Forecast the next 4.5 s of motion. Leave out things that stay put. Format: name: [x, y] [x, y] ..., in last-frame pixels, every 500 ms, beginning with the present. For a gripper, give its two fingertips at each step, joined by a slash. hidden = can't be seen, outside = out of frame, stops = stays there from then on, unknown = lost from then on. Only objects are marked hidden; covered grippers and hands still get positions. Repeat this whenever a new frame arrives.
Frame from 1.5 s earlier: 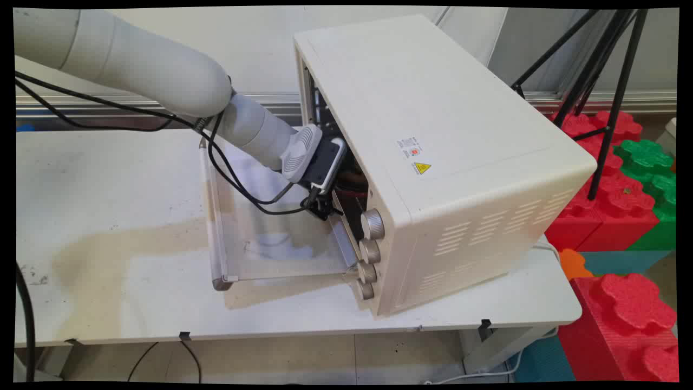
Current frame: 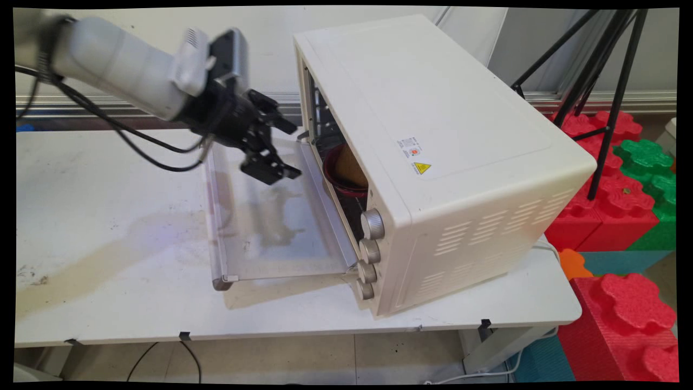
glass oven door: [271, 204] [271, 204] [271, 204] [271, 204] [271, 204] [271, 204] [271, 204] [271, 203] [272, 197] [282, 184]
black robot gripper: [295, 130]/[299, 174] [246, 132]/[249, 176] [192, 148]/[194, 194] [171, 167]/[171, 212] [173, 183]/[174, 226] [174, 199]/[176, 241] [193, 212]/[195, 239] [207, 224]/[207, 229] [224, 218]/[224, 223] [248, 197]/[248, 203]

